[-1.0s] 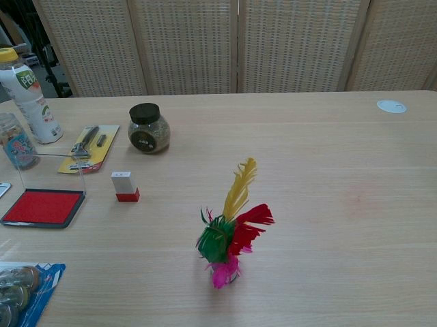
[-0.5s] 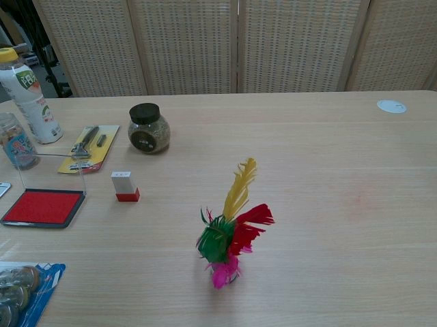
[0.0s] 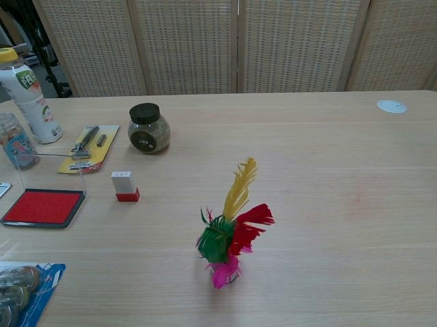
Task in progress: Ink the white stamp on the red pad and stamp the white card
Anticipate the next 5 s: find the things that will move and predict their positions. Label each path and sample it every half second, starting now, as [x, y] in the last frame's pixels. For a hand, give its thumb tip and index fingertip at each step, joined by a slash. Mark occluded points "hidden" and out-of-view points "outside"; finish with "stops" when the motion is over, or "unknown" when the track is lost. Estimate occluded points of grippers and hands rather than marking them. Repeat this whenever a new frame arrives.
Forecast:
white stamp with red base: [125, 187] [125, 187] [125, 187] [125, 187] [125, 187] [124, 184] [123, 177] [61, 155] [25, 178] [26, 189] [31, 194]
silver and black robot hand: outside [33, 158]/[40, 121] [65, 163]/[74, 135] [97, 170]/[106, 153] [113, 179]/[121, 165] [118, 179]/[125, 168] [118, 172]/[122, 163] [51, 150]/[57, 140] [14, 172]/[20, 163] [16, 182]/[21, 174] [23, 189]/[28, 181]

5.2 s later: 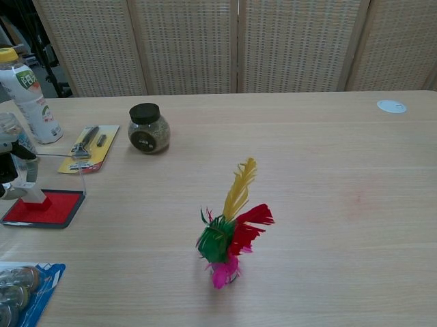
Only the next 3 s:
white stamp with red base: [33, 196] [33, 197] [9, 177] hidden hidden hidden hidden

